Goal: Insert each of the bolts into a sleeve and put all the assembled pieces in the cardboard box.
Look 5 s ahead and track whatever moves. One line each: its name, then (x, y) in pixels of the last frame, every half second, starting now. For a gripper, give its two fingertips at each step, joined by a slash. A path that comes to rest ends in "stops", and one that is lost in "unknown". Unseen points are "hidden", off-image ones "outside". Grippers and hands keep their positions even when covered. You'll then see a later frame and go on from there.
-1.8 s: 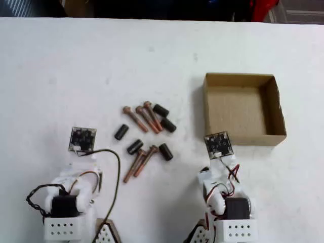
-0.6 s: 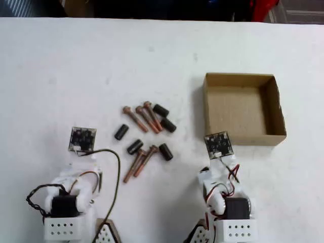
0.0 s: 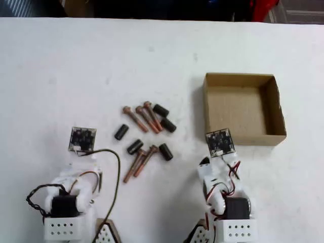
right gripper: (207, 157)/(211, 156) (206, 156)/(210, 155) (210, 155)/(219, 150) (213, 157)/(225, 142) (224, 147)/(240, 130) (236, 138)/(255, 119) (210, 133)/(227, 117) (182, 130)/(197, 118) (165, 128)/(180, 119) (162, 128)/(178, 120) (161, 130)/(177, 122)

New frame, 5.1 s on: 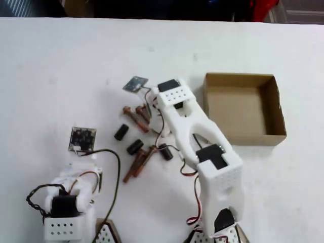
right gripper: (162, 131)/(177, 122) (161, 130)/(177, 121) (163, 129)/(175, 122) (164, 129)/(173, 122) (165, 129)/(172, 122) (167, 129)/(174, 122) (171, 123)/(178, 116) (182, 132)/(190, 125) (183, 146)/(191, 140) (179, 148)/(187, 142) (176, 143)/(184, 138)

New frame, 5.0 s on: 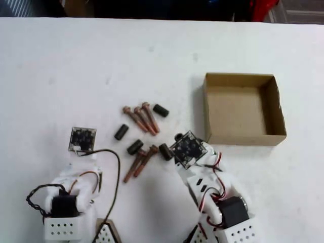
black sleeve: (180, 139) (191, 134) (193, 133) (193, 133) (193, 133) (193, 133) (188, 135) (184, 136) (173, 140) (172, 132) (176, 130)
left gripper: (85, 172)/(90, 172) (85, 172)/(90, 172) (85, 172)/(90, 172) (85, 172)/(90, 172) (85, 172)/(90, 172) (85, 172)/(90, 172) (85, 172)/(90, 172) (85, 172)/(90, 172) (85, 172)/(90, 172) (84, 172)/(89, 172) (72, 143)/(76, 145)
right gripper: (176, 143)/(184, 138) (186, 138)/(195, 133) (188, 136)/(197, 132) (189, 136)/(197, 132) (189, 137)/(197, 132) (189, 137)/(197, 132) (183, 139)/(192, 134) (180, 140)/(189, 135) (169, 143)/(177, 137) (167, 134)/(175, 128) (170, 132)/(180, 127)

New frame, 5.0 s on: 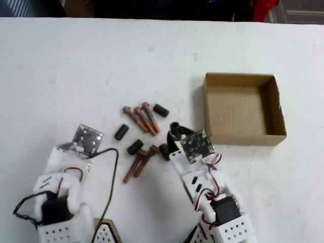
left gripper: (72, 143)/(76, 145) (65, 129)/(69, 131) (106, 140)/(112, 147) (121, 149)/(130, 158) (130, 150)/(141, 159) (132, 153)/(143, 161) (132, 156)/(142, 165) (129, 158)/(140, 166) (127, 159)/(139, 167) (128, 159)/(137, 166) (129, 158)/(135, 162)

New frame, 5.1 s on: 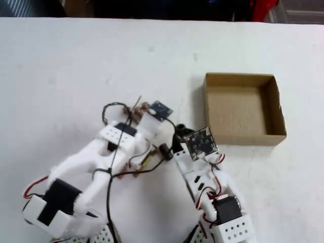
black sleeve: (181, 131) (181, 131) (171, 131) (154, 134) (147, 135) (147, 135) (147, 135) (147, 135) (147, 135) hidden hidden
copper bolt: (130, 162) hidden hidden (113, 91) (119, 88) (125, 93) (130, 101) (134, 107) (137, 110) (141, 118) (144, 126)
left gripper: (129, 158)/(135, 162) (138, 153)/(143, 157) (124, 123)/(130, 125) (115, 98)/(124, 98) (117, 85)/(127, 83) (123, 91)/(134, 89) (126, 99)/(138, 98) (130, 104)/(142, 103) (133, 108)/(145, 107) (137, 118)/(149, 116) (140, 125)/(155, 124)
right gripper: (175, 133)/(185, 129) (175, 133)/(185, 129) (164, 133)/(175, 127) (147, 137)/(158, 129) (141, 139)/(151, 130) stops

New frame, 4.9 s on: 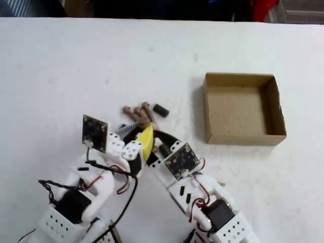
black sleeve: hidden (148, 135) (148, 135) (148, 135) (149, 136) (150, 137) (151, 138) (164, 137) (176, 136) (190, 134) (207, 129)
copper bolt: (144, 126) (145, 127) (146, 129) (147, 132) (148, 133) (149, 134) (150, 135) (163, 133) (175, 132) (189, 129) (206, 124)
left gripper: (140, 125)/(152, 123) (140, 125)/(169, 130) (140, 125)/(168, 131) (141, 125)/(166, 131) (134, 121)/(159, 127) (122, 116)/(148, 121) (110, 111)/(137, 114) (100, 120)/(118, 122) (90, 129)/(99, 129) (85, 138)/(88, 137) (85, 147)/(89, 147)
right gripper: (141, 139)/(151, 130) (142, 139)/(152, 130) (142, 139)/(152, 130) (141, 139)/(152, 130) (142, 139)/(152, 130) (144, 139)/(154, 131) (146, 140)/(156, 132) (158, 139)/(168, 132) (170, 137)/(181, 132) (184, 135)/(195, 130) (200, 130)/(212, 127)

